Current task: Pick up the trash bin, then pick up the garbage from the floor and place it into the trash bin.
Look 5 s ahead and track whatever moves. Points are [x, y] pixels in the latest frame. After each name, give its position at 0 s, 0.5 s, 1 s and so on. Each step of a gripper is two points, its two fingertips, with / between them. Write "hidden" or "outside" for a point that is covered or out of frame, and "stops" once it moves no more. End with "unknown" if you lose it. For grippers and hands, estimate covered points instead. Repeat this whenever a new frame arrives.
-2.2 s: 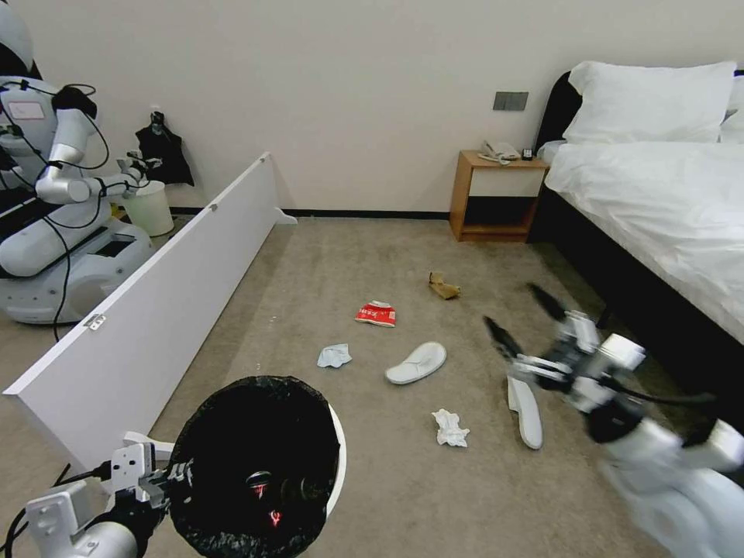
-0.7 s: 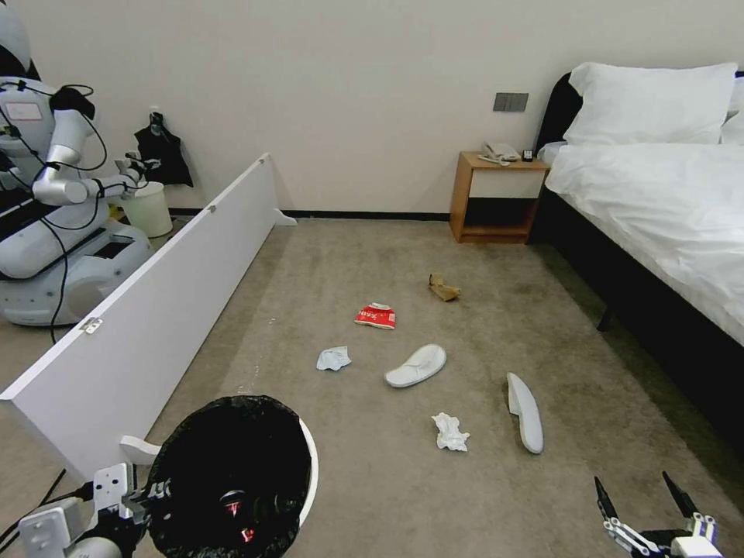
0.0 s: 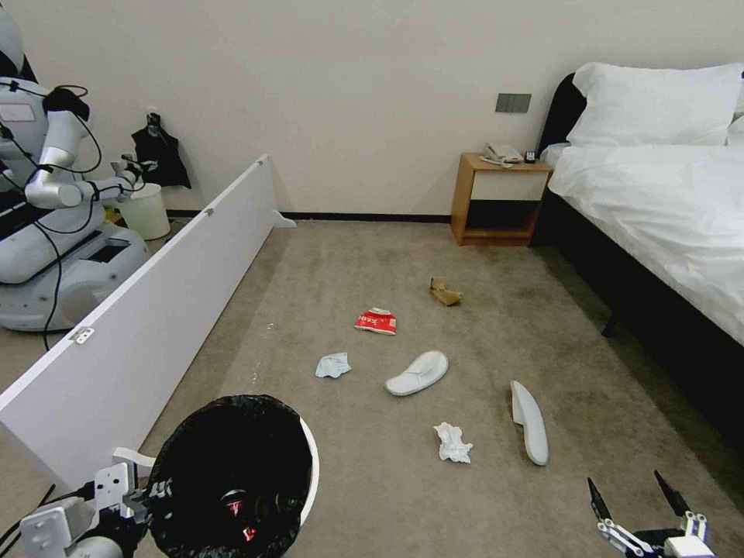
white slipper: [530, 422] [534, 431] [542, 450] [550, 470] [558, 486] stops
crumpled white tissue: [452, 443] [455, 453] [459, 475] [464, 496] [468, 513] stops
robot's right gripper: [658, 480]/[592, 485] [653, 479]/[588, 486] [650, 478]/[586, 485] [647, 476]/[583, 484] [648, 480]/[584, 488] [642, 513]/[584, 519] [620, 513]/[567, 518] [600, 508]/[551, 512] [593, 513]/[546, 518] [590, 525]/[543, 529] [598, 530]/[553, 534]

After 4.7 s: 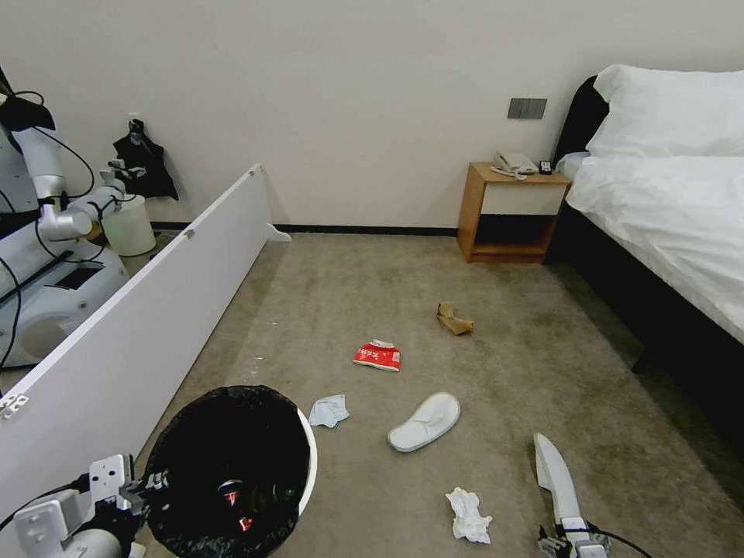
white trash bin with black liner: [230, 472] [231, 472] [232, 472] [233, 471] [234, 472] [236, 475] [240, 481] [244, 488] [258, 490] [266, 489] [269, 488]
white slipper: [558, 489] [559, 486] [559, 482] [568, 450] [596, 386] [539, 329] [486, 319] [432, 309] [410, 327] [394, 331] [371, 340]
robot's left gripper: [165, 466]/[166, 466] [165, 466]/[167, 466] [166, 466]/[167, 465] [166, 465]/[168, 465] [169, 460]/[171, 460] [169, 459]/[170, 458] [172, 465]/[174, 465] [180, 477]/[181, 476] [195, 477]/[196, 477] [203, 472]/[205, 471] [208, 469]/[210, 469]
robot's right gripper: [591, 528]/[544, 531] [596, 530]/[561, 533] [583, 526]/[575, 526] [599, 503]/[599, 503] [652, 412]/[651, 413] [607, 337]/[607, 338] [524, 284]/[524, 285] [486, 260]/[487, 260] [456, 272]/[457, 273] [445, 269]/[446, 270] [422, 270]/[422, 270]

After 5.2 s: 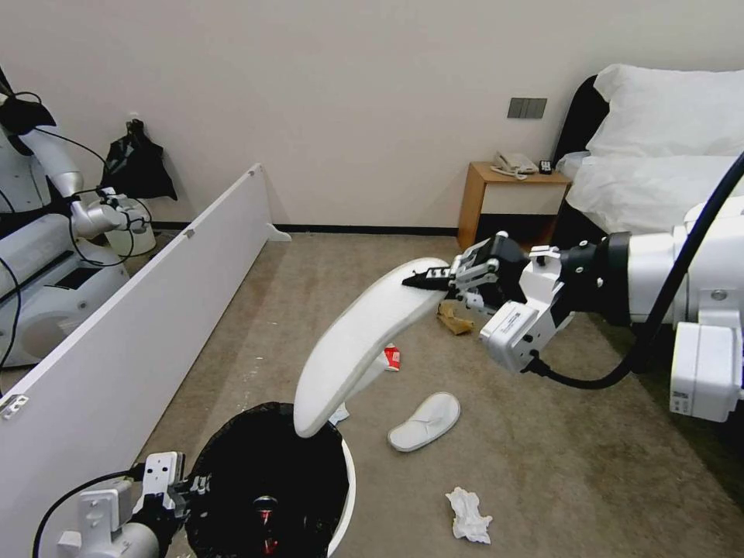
white trash bin with black liner: [270, 487] [272, 487] [276, 487] [285, 489] [284, 479] [280, 471] [279, 468] [284, 474] [286, 478] stops
white slipper: [362, 344] [356, 371] [351, 386] [351, 382] [354, 378] [346, 387] [329, 405] [314, 407] [306, 412] [326, 421] [343, 440]
robot's left gripper: [209, 469]/[211, 469] [211, 467]/[213, 467] [216, 466]/[217, 466] [231, 466]/[232, 466] [228, 451]/[229, 451] [226, 427]/[228, 427] [225, 432]/[227, 432] [229, 438]/[231, 438] [232, 441]/[234, 441] stops
robot's right gripper: [415, 284]/[415, 285] [396, 306]/[397, 307] [387, 320]/[388, 320] [389, 319]/[390, 319] [393, 309]/[393, 309] [385, 314]/[386, 315] [356, 331]/[357, 332] [338, 334]/[339, 335] [328, 338]/[329, 338] [322, 341]/[330, 345] [305, 333]/[347, 356]

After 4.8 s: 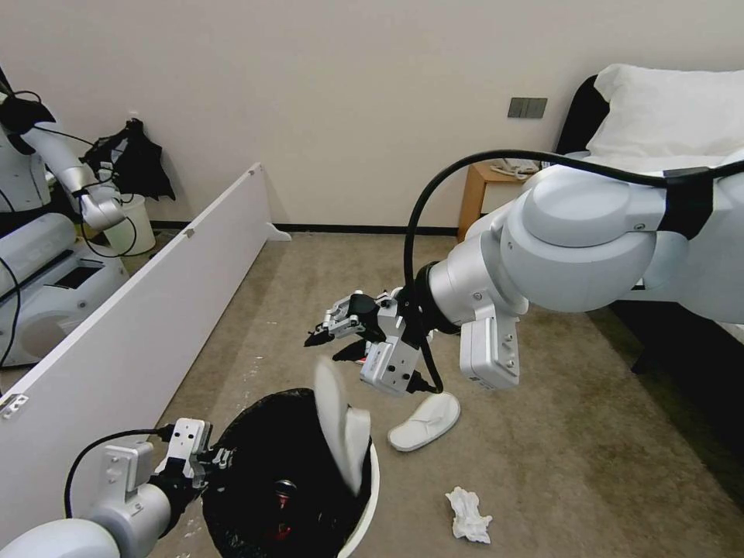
white trash bin with black liner: [291, 478] [292, 479] [295, 481] [290, 481] [285, 481] [277, 482] [267, 484] stops
white slipper: [342, 427] [344, 459] [346, 460] [338, 457] [330, 455] [320, 453] [308, 453] stops
robot's left gripper: [236, 442]/[237, 442] [237, 445]/[238, 445] [240, 449]/[242, 449] [238, 457]/[240, 457] [228, 459]/[230, 459] [216, 458]/[218, 458] [204, 469]/[205, 469] stops
robot's right gripper: [312, 336]/[340, 353] [296, 325]/[356, 359] [292, 321]/[354, 356] [344, 265]/[392, 316] [471, 197]/[471, 276] [577, 257]/[530, 317] [563, 366]/[512, 393] [563, 400]/[512, 415] [543, 439]/[496, 453] [531, 463]/[486, 475] [499, 488]/[458, 500]

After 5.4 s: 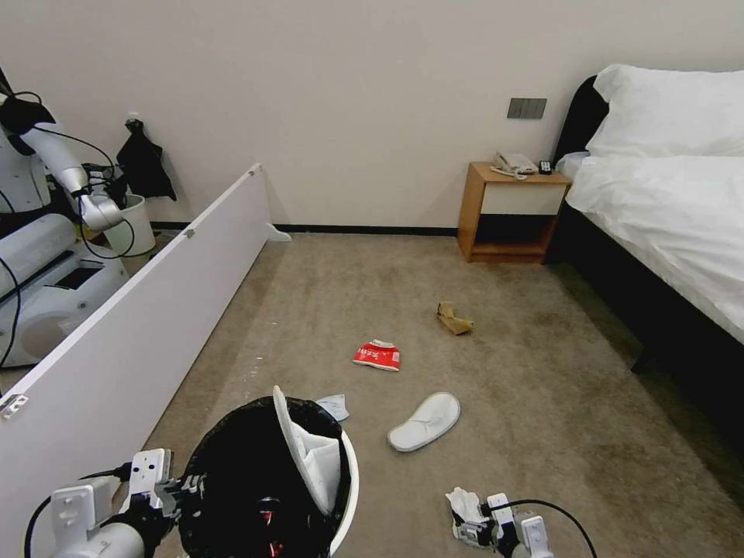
robot's right gripper: [495, 504]/[455, 516] [487, 506]/[450, 515] [476, 507]/[459, 511] [473, 507]/[473, 508] [473, 506]/[472, 506] [489, 505]/[485, 506] [502, 502]/[475, 508] [490, 497]/[451, 506] [478, 493]/[440, 502] [477, 496]/[439, 504] [478, 501]/[440, 508]

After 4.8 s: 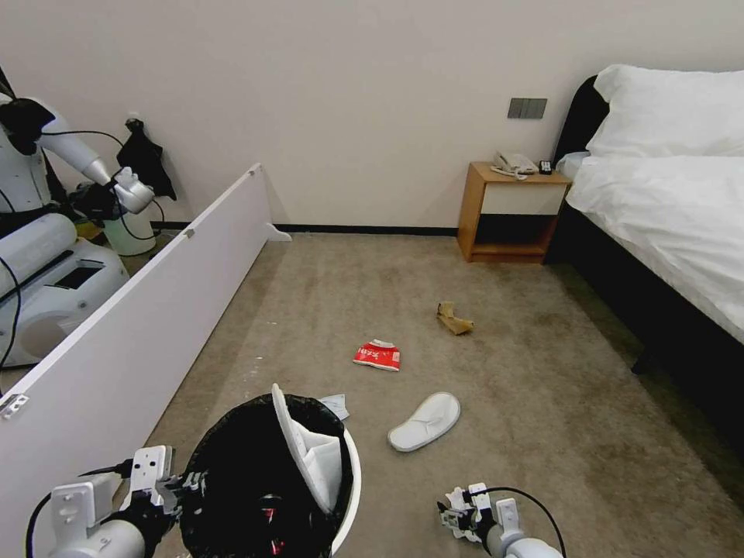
crumpled white tissue: [468, 516] [468, 516] [468, 515] [468, 515] [473, 511] [501, 477] [485, 393] [412, 336] [351, 343] [323, 366] [308, 388]
robot's right gripper: [477, 499]/[440, 507] [480, 503]/[442, 511] [476, 508]/[448, 513] [467, 514]/[461, 515] [465, 516]/[465, 516] [496, 488]/[496, 488] [503, 393]/[502, 393] [395, 325]/[395, 325] [342, 337]/[341, 337] [310, 365]/[310, 365] [300, 387]/[300, 387]

